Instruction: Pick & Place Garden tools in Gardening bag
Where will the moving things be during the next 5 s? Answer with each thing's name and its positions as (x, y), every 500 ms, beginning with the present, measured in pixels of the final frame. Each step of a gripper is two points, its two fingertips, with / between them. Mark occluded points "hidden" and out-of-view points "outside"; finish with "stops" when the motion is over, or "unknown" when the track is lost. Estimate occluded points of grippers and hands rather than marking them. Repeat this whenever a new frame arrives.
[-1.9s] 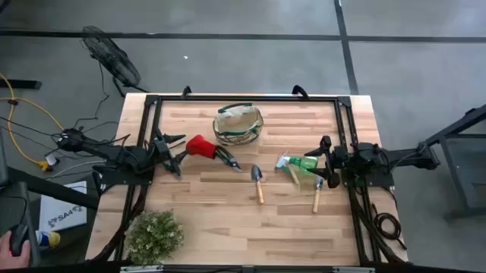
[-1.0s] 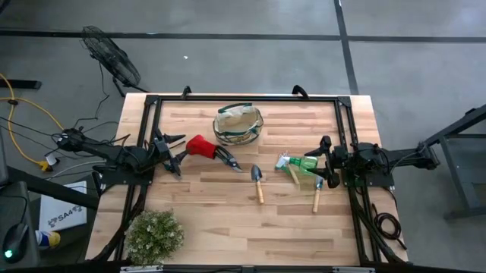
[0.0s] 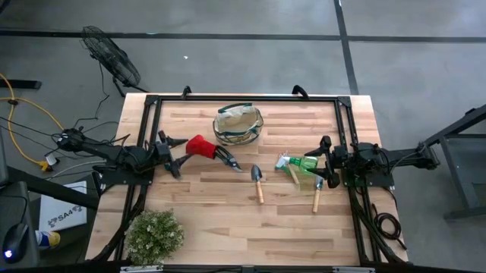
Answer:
robot's left gripper: (189, 142)/(193, 155) (192, 150)/(194, 164) (187, 138)/(192, 151) (181, 130)/(188, 141) (179, 132)/(187, 142) (176, 138)/(184, 146) (175, 139)/(183, 147) (178, 136)/(183, 146) (179, 137)/(183, 147) (177, 140)/(181, 150) (178, 144)/(180, 149)

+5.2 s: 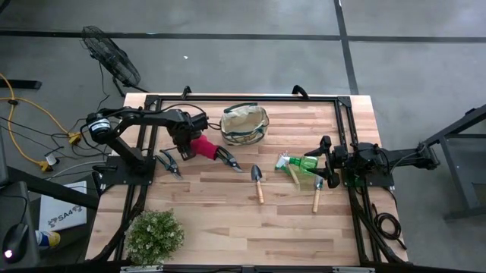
green pruning shears with strap: (170, 164) (170, 164) (169, 163) (169, 162) (170, 160) (173, 154) (176, 149) (181, 133) (188, 120) (196, 121) (203, 116)
robot's left gripper: (179, 145)/(180, 149) (180, 148)/(180, 148) (180, 147)/(180, 147) (172, 140)/(172, 140) (178, 134)/(178, 134) (179, 124)/(179, 124) (179, 115)/(179, 116) (179, 106)/(179, 106) (182, 101)/(182, 101) (191, 98)/(191, 98) (202, 98)/(202, 98)

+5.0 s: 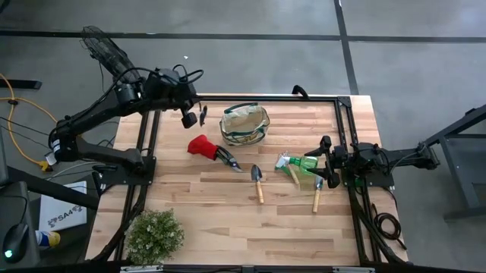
green pruning shears with strap: (203, 116) (208, 114) (214, 113) (221, 114) (225, 113) (227, 114) (228, 114) (229, 115) (231, 116) (235, 116) (237, 117)
robot's left gripper: (202, 98)/(202, 98) (210, 96)/(210, 96) (214, 91)/(214, 91) (223, 91)/(223, 91) (227, 88)/(227, 88) (230, 89)/(230, 89) (233, 89)/(233, 89) (234, 89)/(234, 89) (236, 93)/(236, 93) (240, 89)/(240, 89) (241, 89)/(241, 89)

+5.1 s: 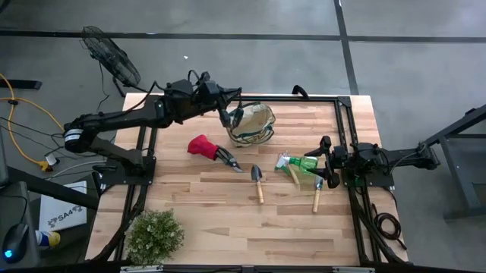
green pruning shears with strap: (238, 117) (234, 118) (233, 120) (229, 121) (229, 122) (229, 122) (230, 124) (232, 128) stops
robot's left gripper: (240, 90)/(240, 90) (234, 92)/(234, 92) (229, 94)/(229, 94) (223, 95)/(223, 95) (221, 97)/(221, 97) (225, 99)/(225, 99) (230, 104)/(230, 104) (232, 109)/(232, 109) (233, 114)/(233, 114) (230, 112)/(230, 112) (226, 110)/(226, 110)

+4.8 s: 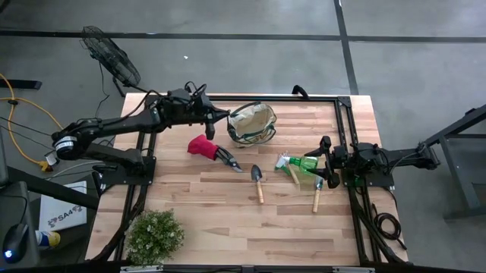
robot's left gripper: (228, 112)/(228, 112) (226, 111)/(226, 111) (224, 105)/(224, 105) (222, 97)/(222, 97) (221, 97)/(221, 97) (219, 92)/(224, 102) (221, 117)/(221, 129) (225, 143)/(222, 155) (230, 157)/(227, 168) (230, 158)/(226, 168) (228, 154)/(224, 163)

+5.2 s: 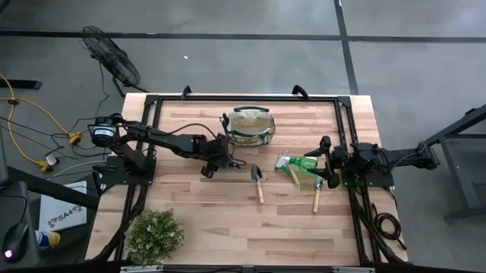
dark green pruning shears: (227, 158) (229, 158) (230, 158) (231, 157) (233, 159) (238, 163) (244, 164) (243, 158) (247, 153) (251, 150) (254, 149)
robot's left gripper: (228, 154)/(223, 164) (228, 157)/(225, 163) (229, 157)/(226, 163) (228, 159)/(227, 161) (227, 160)/(227, 160) (231, 163)/(231, 163) (242, 163)/(242, 163) (249, 155)/(249, 155) (254, 149)/(254, 149) (259, 146)/(259, 146) (262, 144)/(262, 144)
robot's right gripper: (306, 170)/(304, 156) (306, 170)/(304, 156) (306, 170)/(304, 156) (306, 170)/(304, 156) (306, 170)/(304, 156) (306, 170)/(304, 156) (306, 170)/(304, 156) (307, 170)/(304, 157) (312, 162)/(308, 150) (307, 152)/(306, 140) (290, 152)/(290, 136)

